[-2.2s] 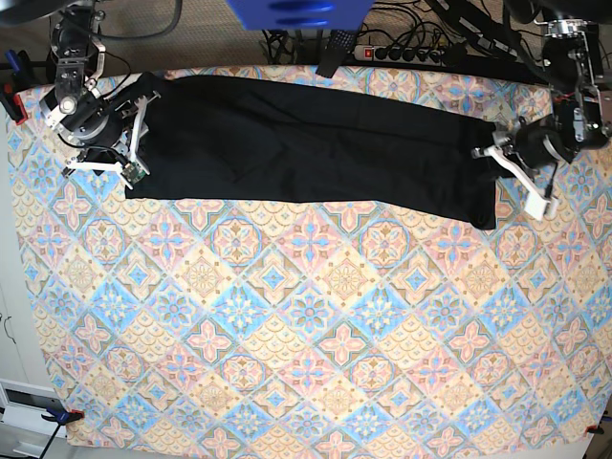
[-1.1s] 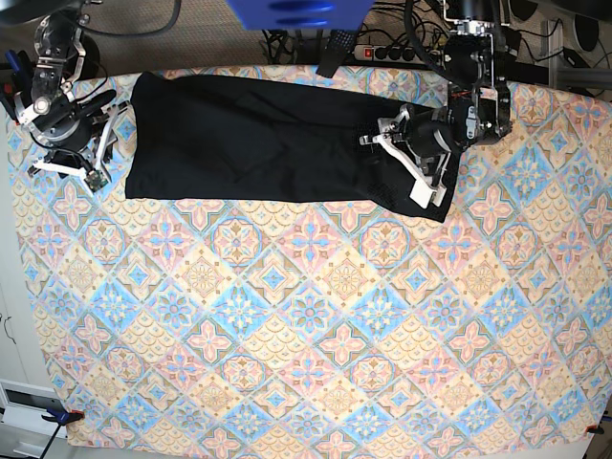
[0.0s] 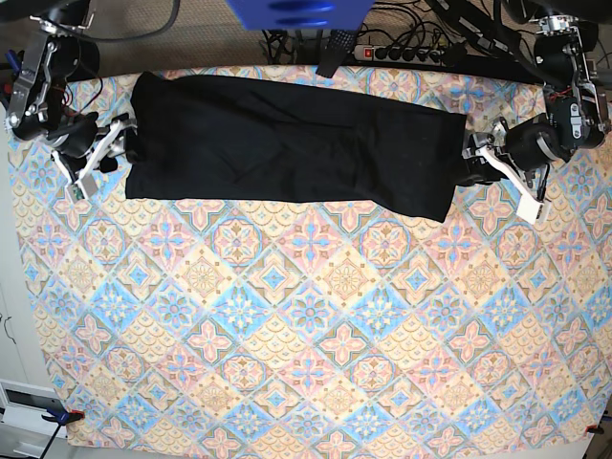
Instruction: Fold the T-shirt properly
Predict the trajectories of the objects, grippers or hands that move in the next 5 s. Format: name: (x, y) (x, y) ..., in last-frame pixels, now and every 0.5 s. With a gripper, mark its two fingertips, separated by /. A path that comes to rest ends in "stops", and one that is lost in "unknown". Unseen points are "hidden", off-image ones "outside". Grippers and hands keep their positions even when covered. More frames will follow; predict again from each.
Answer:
black T-shirt: (290, 144) (290, 144) (290, 144) (292, 144) (268, 153) (244, 167) (279, 166) (310, 163) (319, 164) (324, 165) (324, 165)
robot's left gripper: (467, 172)/(450, 171) (468, 172)/(451, 171) (469, 169)/(452, 169) (469, 169)/(452, 169) (469, 176)/(454, 176) (473, 174)/(458, 174) (477, 162)/(460, 163) (470, 156)/(454, 157) (470, 155)/(453, 156) (471, 163)/(455, 164) (472, 160)/(455, 161)
robot's right gripper: (143, 143)/(119, 151) (147, 145)/(126, 147) (162, 134)/(141, 134) (199, 127)/(179, 129) (171, 139)/(168, 140) (124, 178)/(121, 178) (208, 172)/(206, 175) (303, 170)/(301, 174) (332, 151)/(326, 171) (333, 194)/(323, 217) (270, 196)/(261, 210)

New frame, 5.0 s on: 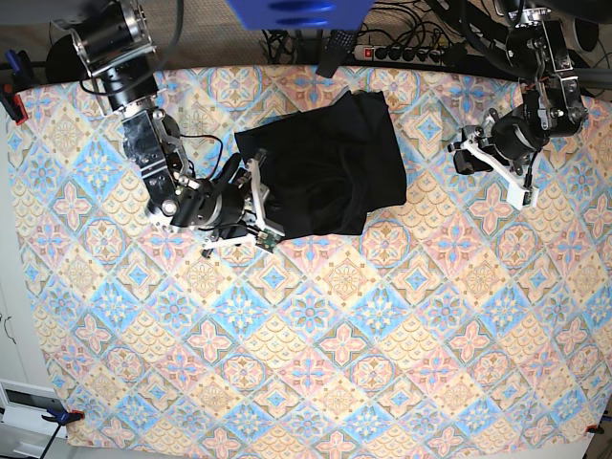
black T-shirt: (324, 165) (329, 164) (335, 163) (336, 163) (334, 170) (332, 179) (328, 185) (320, 182) (320, 183) (317, 192) (314, 200)
robot's left gripper: (472, 160)/(455, 161) (472, 163)/(455, 164) (468, 142)/(457, 143) (399, 110)/(398, 110) (361, 109)/(360, 108) (383, 130)/(382, 130) (395, 203)/(394, 203) (416, 203)/(415, 203) (405, 167)/(403, 167) (377, 233)/(375, 233) (417, 226)/(416, 226)
robot's right gripper: (270, 196)/(261, 210) (338, 127)/(337, 143) (345, 183)/(342, 198) (310, 239)/(307, 246) (298, 247)/(295, 251) (271, 221)/(268, 225) (236, 165)/(233, 170) (204, 179)/(201, 183) (215, 188)/(212, 191) (220, 171)/(217, 175) (280, 148)/(279, 150)

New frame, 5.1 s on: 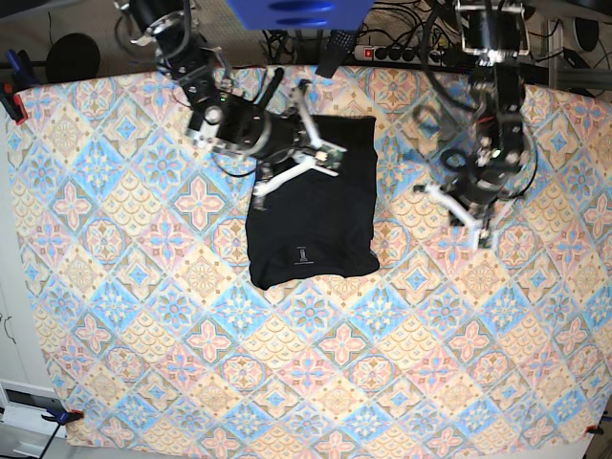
black T-shirt: (314, 202) (314, 202) (303, 203) (267, 211) (218, 223) (170, 235) (151, 239) (152, 238) (153, 241) stops
robot's left gripper: (442, 218)/(441, 218) (492, 180)/(491, 180) (493, 181)/(492, 181) (493, 183)/(492, 183) (493, 183)/(491, 183) (493, 188)/(491, 188) (493, 188)/(492, 188) (492, 188)/(491, 188) (493, 187)/(492, 187) (492, 186)/(491, 186) (493, 164)/(492, 164)
robot's right gripper: (306, 154)/(305, 156) (360, 167)/(359, 169) (345, 164)/(344, 165) (281, 181)/(280, 182) (217, 195)/(216, 196) (162, 213)/(161, 214) (127, 212)/(126, 213) (147, 164)/(146, 165) (182, 185)/(181, 186) (175, 217)/(173, 218) (105, 159)/(103, 159)

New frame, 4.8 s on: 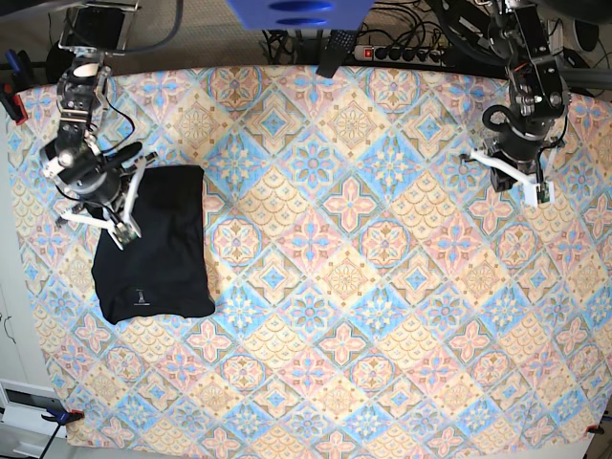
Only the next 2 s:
robot's left gripper: (492, 183)/(491, 183) (490, 113)/(488, 113) (485, 26)/(483, 26) outside (405, 1)/(404, 1)
robot's right gripper: (129, 202)/(128, 203) (86, 112)/(85, 113) (88, 13)/(87, 14) outside outside

